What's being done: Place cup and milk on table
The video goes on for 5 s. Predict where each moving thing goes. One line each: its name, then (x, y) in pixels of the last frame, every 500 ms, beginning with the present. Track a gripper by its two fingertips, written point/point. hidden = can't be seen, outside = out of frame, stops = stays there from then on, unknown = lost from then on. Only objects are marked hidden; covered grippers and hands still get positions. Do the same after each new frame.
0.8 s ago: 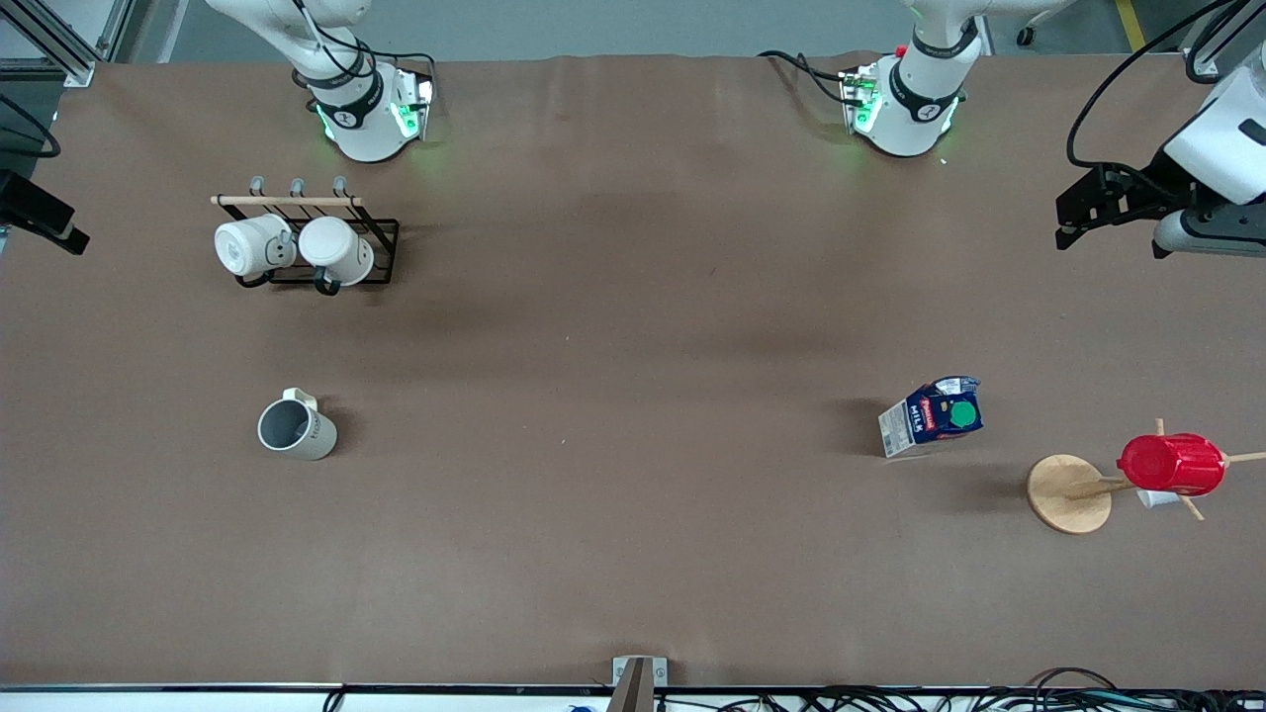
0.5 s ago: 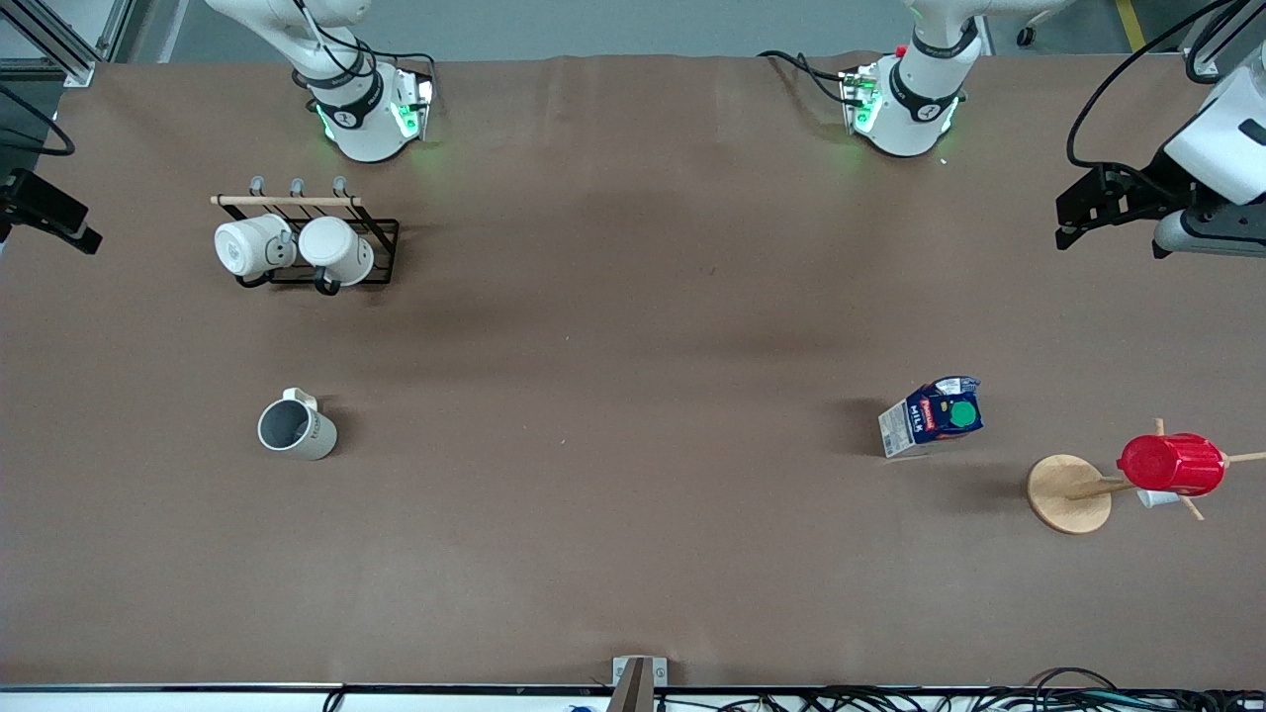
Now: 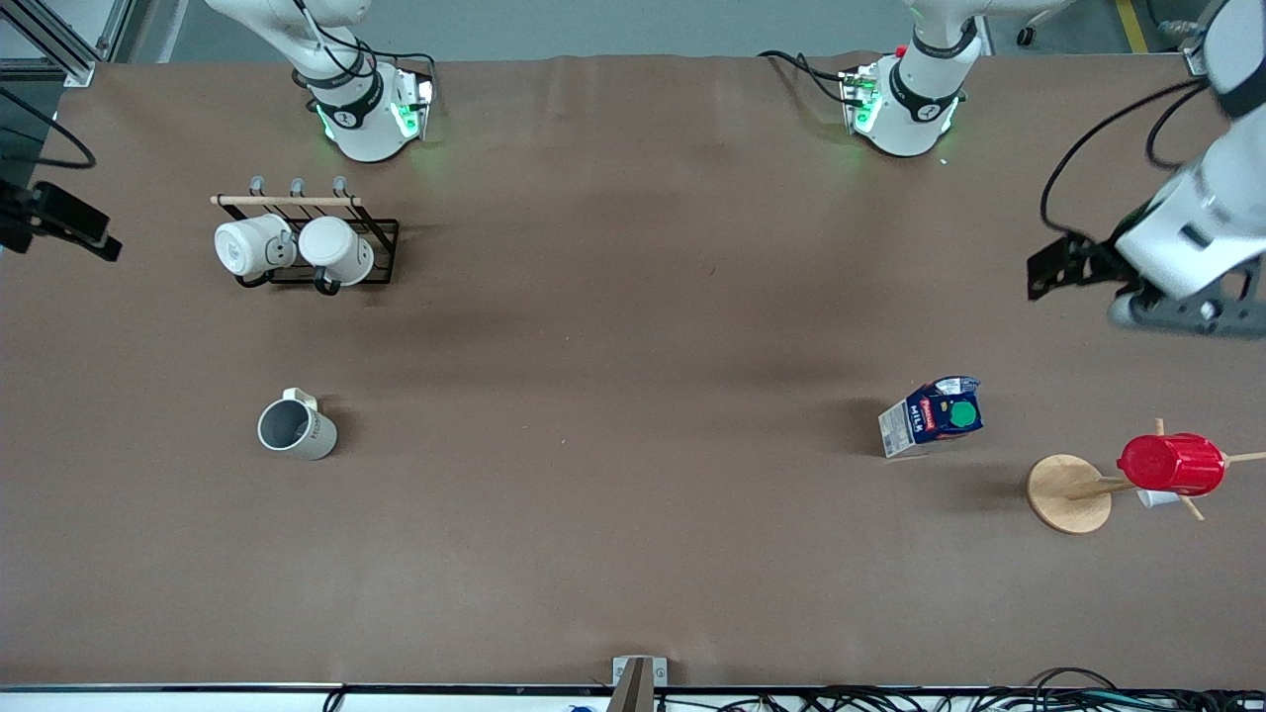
grey-white mug: (297, 425) (297, 425) (297, 425) (297, 425) (300, 426) (339, 427) (479, 414) (604, 400) (632, 397) stops
blue milk carton: (930, 417) (930, 417) (930, 417) (929, 417) (930, 419) (922, 424) (854, 420) (778, 415) (722, 403) (698, 401) (694, 401)
robot's left gripper: (1031, 296)/(1112, 304) (968, 377)/(1034, 375) (938, 405)/(999, 403) (936, 413)/(969, 413) (934, 419)/(956, 418) (941, 425)/(963, 423) (896, 423)/(919, 420) (781, 409)/(803, 406) (720, 395)/(741, 393) (694, 394)/(717, 393) (676, 400)/(722, 398)
robot's right gripper: (34, 249)/(117, 256) (131, 397)/(200, 385) (215, 438)/(271, 419) (246, 449)/(295, 431) (272, 440)/(279, 437) (300, 446)/(303, 445) (470, 429)/(473, 429) (580, 406)/(583, 406) (611, 401)/(615, 400) (591, 403)/(630, 398) (438, 378)/(505, 381)

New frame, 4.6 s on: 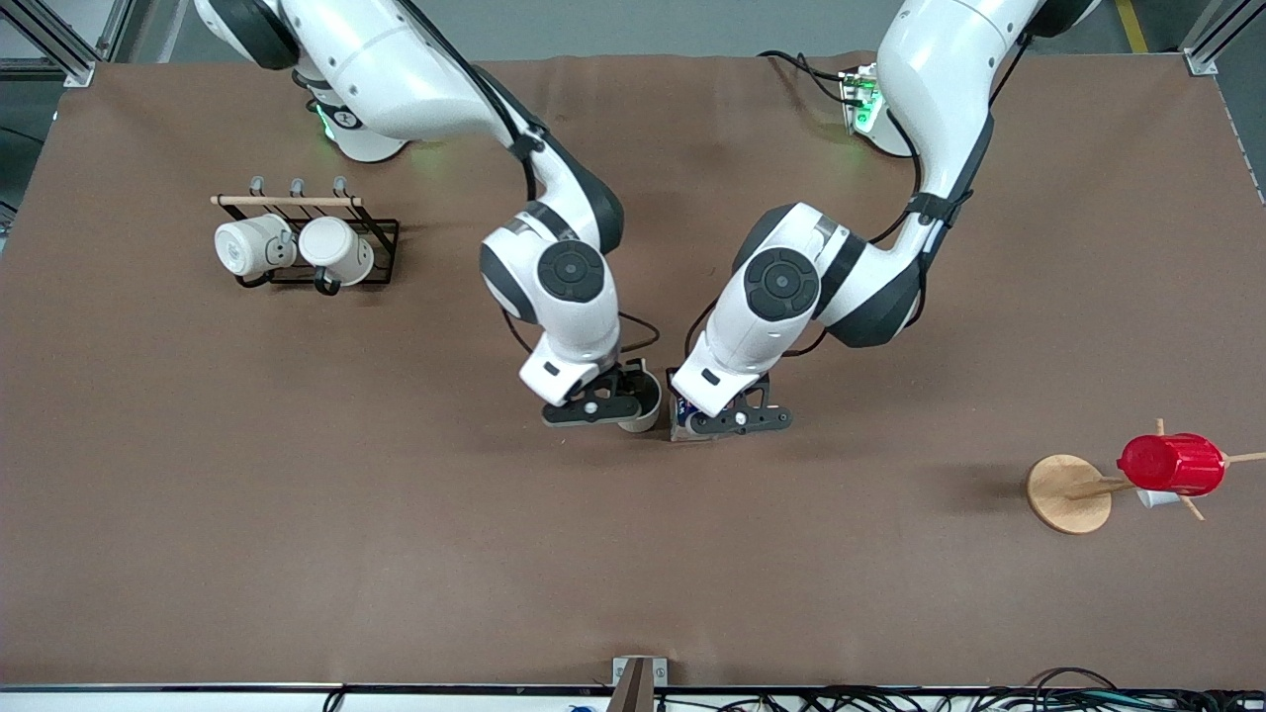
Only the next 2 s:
robot's left gripper: (691, 397)/(714, 395) (678, 406)/(732, 403) (878, 386)/(953, 379) (1014, 305)/(1101, 301) (1044, 232)/(1133, 234)
robot's right gripper: (575, 401)/(622, 396) (383, 367)/(452, 374) (108, 309)/(179, 337) outside/(70, 269) (16, 257)/(94, 269)

